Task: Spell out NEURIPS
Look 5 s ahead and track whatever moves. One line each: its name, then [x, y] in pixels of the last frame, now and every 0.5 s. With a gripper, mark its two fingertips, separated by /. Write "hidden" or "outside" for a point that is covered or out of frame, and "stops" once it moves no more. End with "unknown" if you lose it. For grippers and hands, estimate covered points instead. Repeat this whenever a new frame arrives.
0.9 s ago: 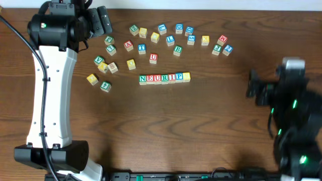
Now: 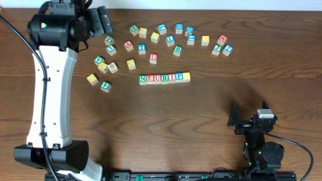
robot's left gripper: [76, 22]/[105, 16] [76, 22]/[105, 16] [76, 22]/[105, 16] [76, 22]/[105, 16] [76, 22]/[105, 16] [76, 22]/[105, 16] [75, 12]/[105, 7] [67, 31]/[98, 26] [62, 81]/[91, 75] [69, 100]/[97, 96] [72, 104]/[100, 101]

